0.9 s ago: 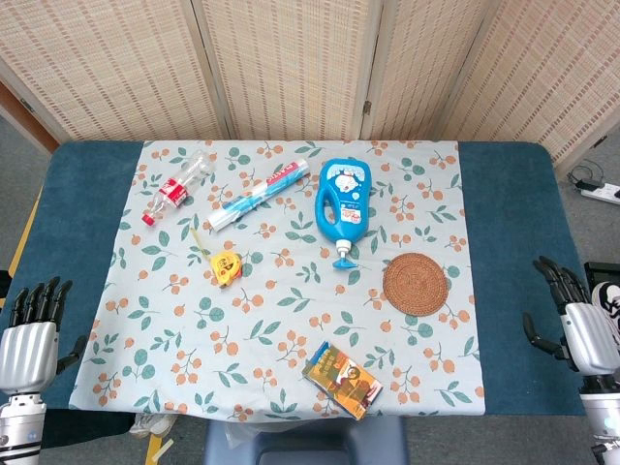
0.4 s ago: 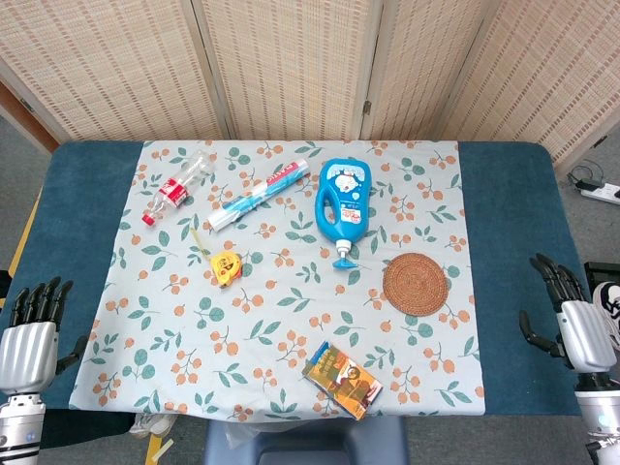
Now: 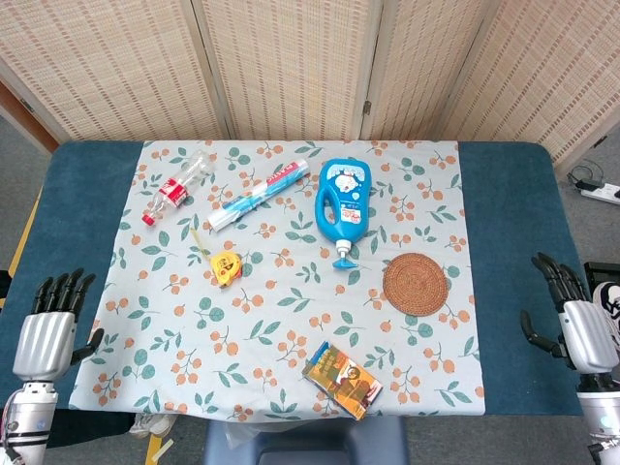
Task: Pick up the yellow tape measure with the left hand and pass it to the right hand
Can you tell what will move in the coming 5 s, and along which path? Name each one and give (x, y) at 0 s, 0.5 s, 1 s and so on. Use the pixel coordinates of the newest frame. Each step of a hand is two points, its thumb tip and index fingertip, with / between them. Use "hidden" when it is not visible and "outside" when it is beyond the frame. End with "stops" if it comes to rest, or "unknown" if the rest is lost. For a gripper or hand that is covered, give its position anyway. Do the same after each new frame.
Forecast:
yellow tape measure: (226, 267) (226, 267) (227, 268) (228, 268) (229, 272) (229, 272) (229, 272) (229, 272) (233, 267) (250, 257) (268, 252)
left robot hand: (101, 329)/(93, 275) (175, 289)/(192, 257) (225, 268)/(247, 254) (229, 261)/(244, 247) (208, 265)/(224, 252) (207, 283)/(223, 246) (217, 286)/(231, 248) (222, 286)/(234, 253) (228, 281)/(236, 251) (247, 274)/(250, 240) (265, 270)/(267, 233)
right robot hand: (524, 311)/(532, 258) (521, 308)/(529, 254) (521, 306)/(528, 253) (521, 305)/(529, 253) (520, 306)/(528, 253) (518, 305)/(526, 253) (522, 307)/(529, 254) (524, 307)/(531, 254) (516, 304)/(523, 251) (439, 286)/(437, 234) (360, 275)/(350, 227)

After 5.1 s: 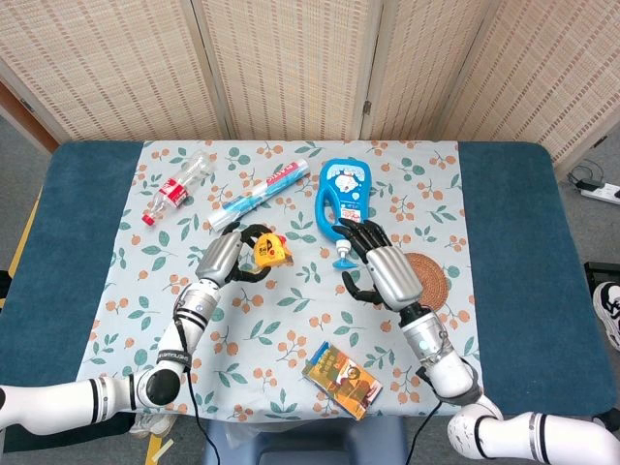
yellow tape measure: (271, 251) (281, 253) (283, 252) (284, 253) (284, 254) (281, 254) (280, 252) (280, 252) (273, 250) (250, 252) (229, 253)
left robot hand: (268, 269)/(270, 232) (280, 270)/(282, 234) (282, 269)/(283, 233) (283, 270)/(284, 234) (283, 271)/(284, 235) (281, 271)/(281, 235) (280, 270)/(280, 234) (280, 269)/(280, 234) (273, 268)/(272, 233) (250, 269)/(251, 236) (228, 269)/(229, 237)
right robot hand: (345, 273)/(333, 227) (321, 268)/(309, 219) (306, 269)/(294, 221) (300, 267)/(289, 219) (301, 264)/(291, 216) (303, 258)/(294, 210) (305, 254)/(295, 227) (304, 252)/(300, 244) (311, 249)/(308, 242) (341, 240)/(338, 232) (390, 227)/(387, 219)

